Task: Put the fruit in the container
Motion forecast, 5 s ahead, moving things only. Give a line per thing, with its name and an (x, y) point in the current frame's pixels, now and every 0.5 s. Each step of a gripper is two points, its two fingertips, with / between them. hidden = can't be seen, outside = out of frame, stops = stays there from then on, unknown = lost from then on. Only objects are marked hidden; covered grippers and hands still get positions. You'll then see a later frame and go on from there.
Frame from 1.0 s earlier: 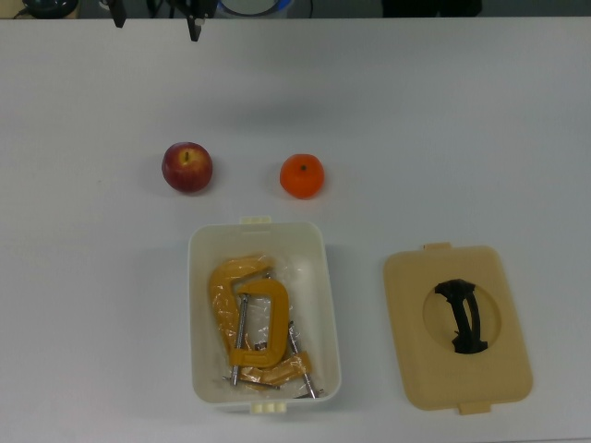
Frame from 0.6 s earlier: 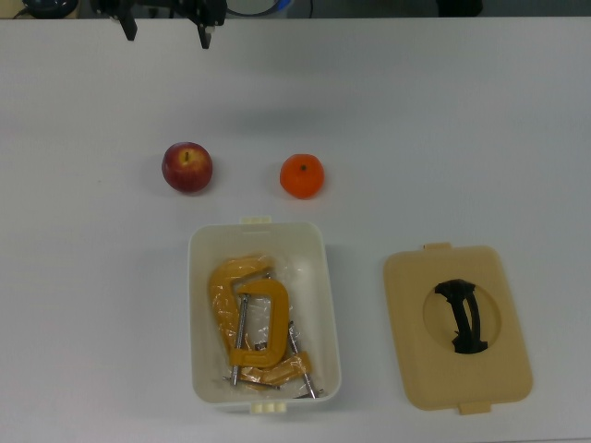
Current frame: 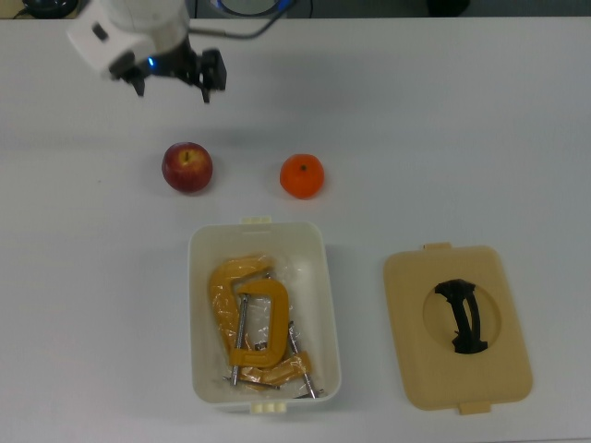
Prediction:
red apple: (187, 167) (187, 167) (186, 168) (166, 154) (186, 198) (219, 270) (227, 295) stops
orange tangerine: (302, 176) (302, 176) (302, 176) (302, 176) (302, 176) (302, 176) (302, 176) (302, 176) (302, 176) (295, 175) (267, 188)
gripper: (145, 91)/(205, 98) (159, 151)/(212, 155) (164, 158)/(210, 161) (147, 150)/(196, 152) (156, 175)/(216, 175) (191, 233)/(260, 234) (203, 166)/(263, 152) (258, 160)/(308, 140) (281, 177)/(328, 160) (274, 179)/(314, 166) (241, 187)/(291, 178)

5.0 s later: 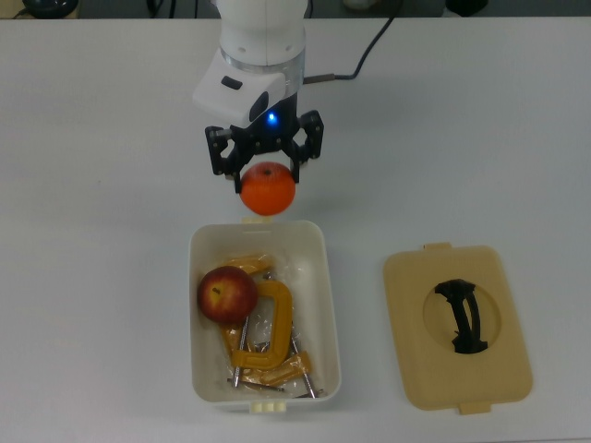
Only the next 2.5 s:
orange tangerine: (267, 188) (274, 258) (296, 271) stops
gripper: (241, 187)/(291, 178) (237, 260)/(291, 260) (194, 230)/(262, 236) (179, 83)/(248, 93) (175, 31)/(244, 40) (166, 30)/(235, 40)

